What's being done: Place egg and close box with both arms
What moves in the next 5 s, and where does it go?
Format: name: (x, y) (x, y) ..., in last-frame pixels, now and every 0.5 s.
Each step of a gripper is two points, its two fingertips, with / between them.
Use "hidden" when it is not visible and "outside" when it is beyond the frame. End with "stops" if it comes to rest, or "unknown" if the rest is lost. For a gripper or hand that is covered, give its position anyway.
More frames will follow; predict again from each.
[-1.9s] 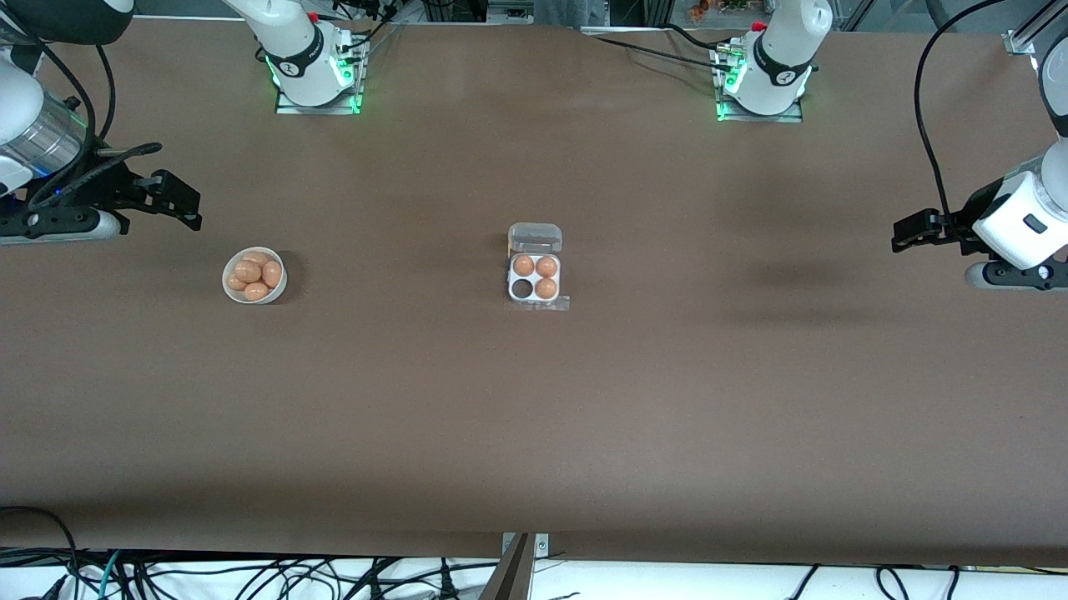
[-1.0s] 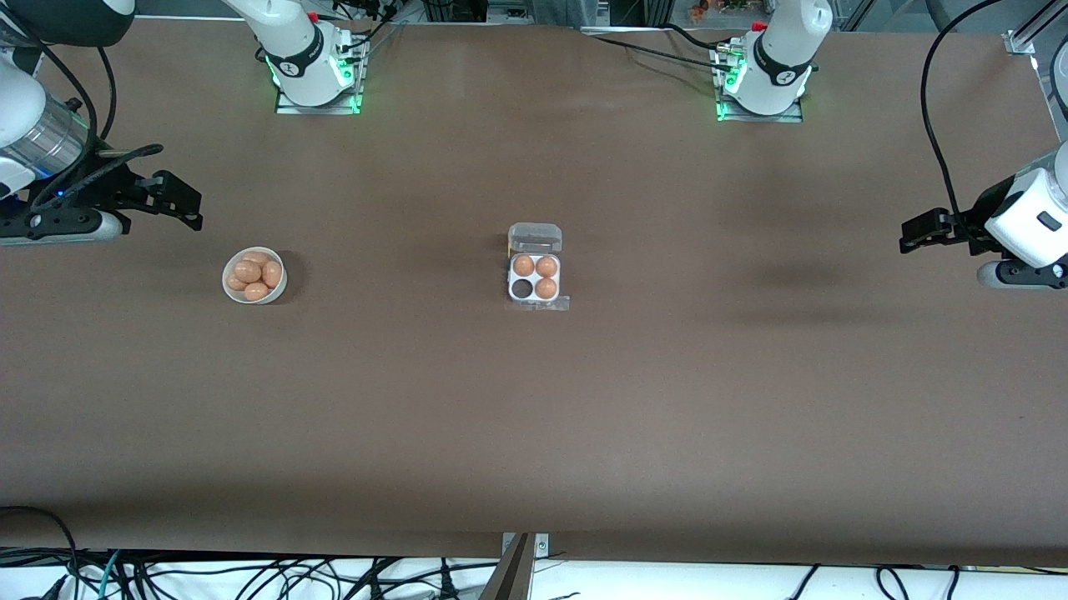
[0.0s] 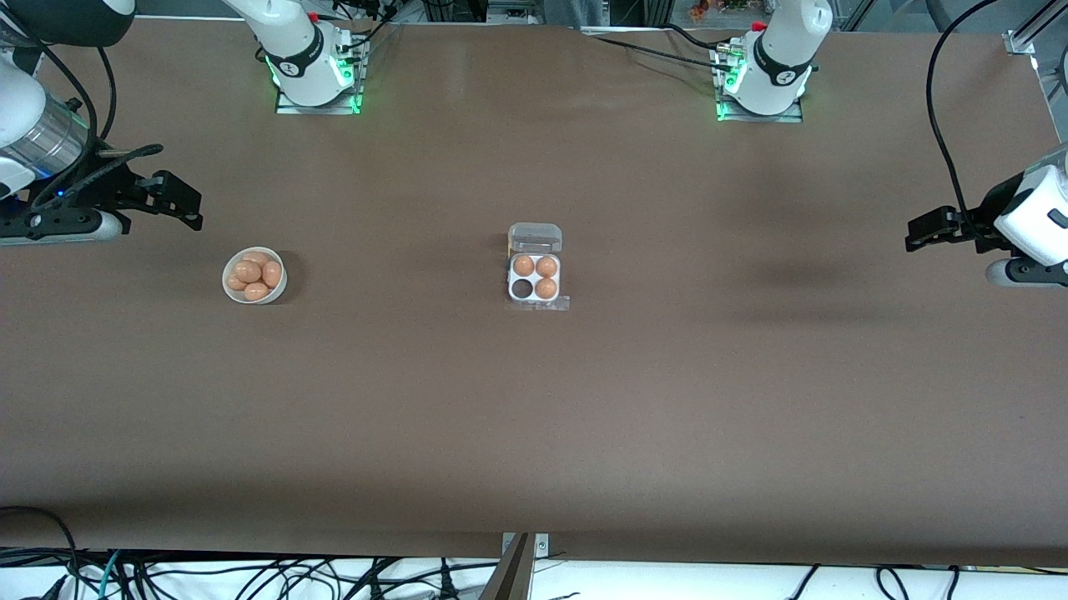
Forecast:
robot's left gripper: (910, 245)/(976, 245) (910, 243)/(976, 243) (911, 242)/(977, 243) (922, 243)/(989, 243) (922, 245)/(989, 245) (923, 245)/(991, 245) (922, 251)/(989, 250) (929, 252)/(997, 251) (931, 253)/(999, 252) stops
robot's right gripper: (131, 228)/(197, 225) (131, 228)/(197, 225) (132, 228)/(198, 225) (151, 246)/(213, 241) (183, 269)/(237, 267) (212, 265)/(259, 264) (224, 270)/(269, 269) (225, 270)/(267, 268) (236, 272)/(260, 271) stops

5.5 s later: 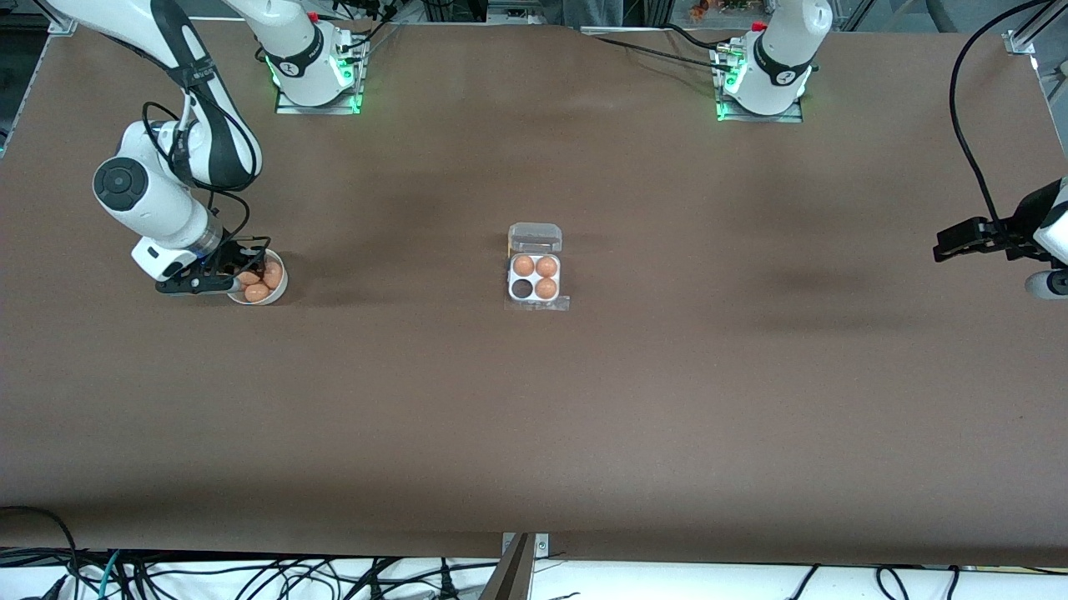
brown egg: (247, 275) (242, 278) (237, 281) (278, 285) (366, 289) (452, 286) (505, 282) (522, 281) (524, 283) (522, 288) hidden
robot's right gripper: (236, 274)/(258, 273) (231, 277)/(254, 276) (227, 281)/(251, 279) (263, 285)/(288, 284) (347, 288)/(372, 290) (441, 283)/(464, 287) (503, 278)/(525, 284) (509, 278)/(530, 283) (511, 278)/(532, 284) (506, 280)/(540, 288) (505, 282)/(548, 290)

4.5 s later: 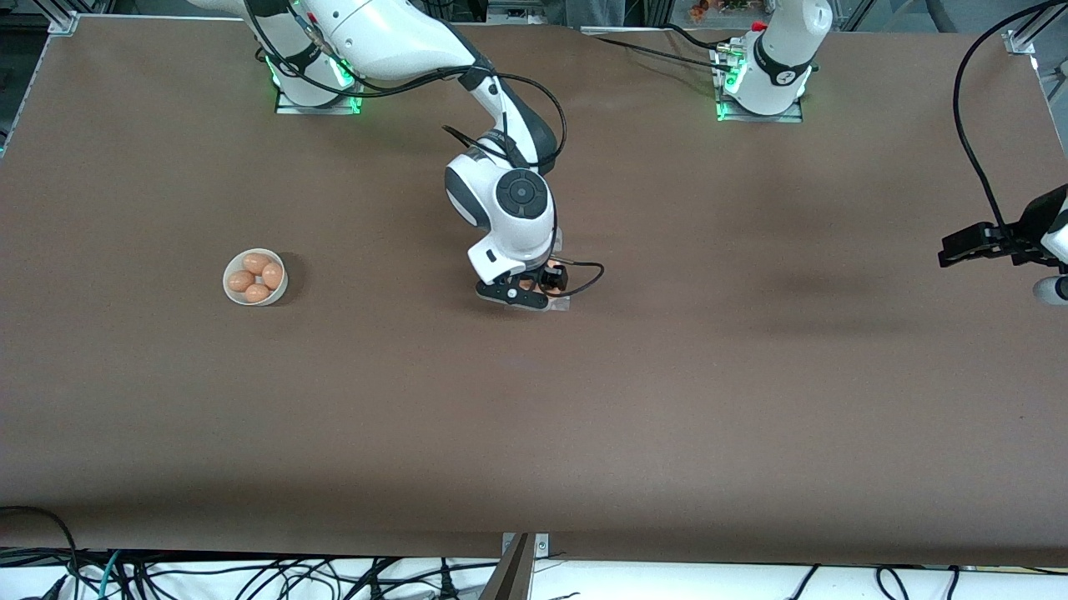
robot's left gripper: (944, 260)/(1012, 257) (927, 260)/(993, 260) (837, 250)/(854, 252) (738, 232)/(743, 233) (641, 201)/(646, 202) (583, 188)/(586, 188) (545, 186)/(549, 186) (532, 197)/(534, 197) (526, 231)/(527, 231) (558, 266)/(560, 266) (653, 314)/(676, 308)
robot's right gripper: (505, 280)/(542, 288) (504, 282)/(548, 290) (492, 294)/(536, 300) (454, 305)/(501, 310) (400, 318)/(449, 322) (292, 331)/(347, 331) (160, 277)/(224, 277) (100, 218)/(164, 223) (111, 226)/(174, 230) stops

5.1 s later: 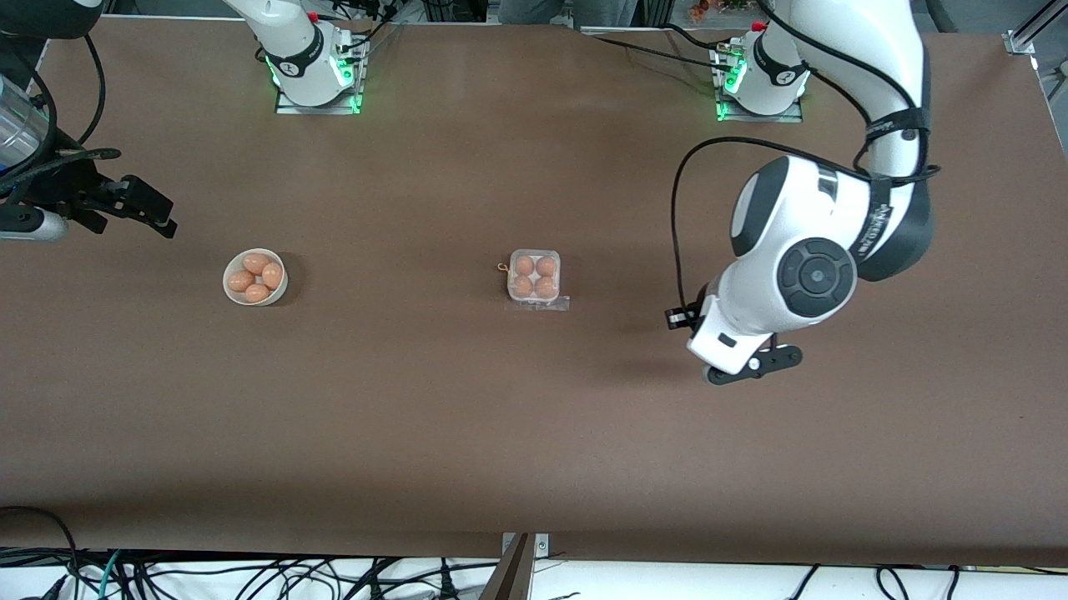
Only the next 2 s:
robot's left gripper: (677, 318)/(704, 312) (795, 322)/(827, 316) (880, 295)/(927, 291) (907, 291)/(970, 288) (925, 279)/(989, 273)

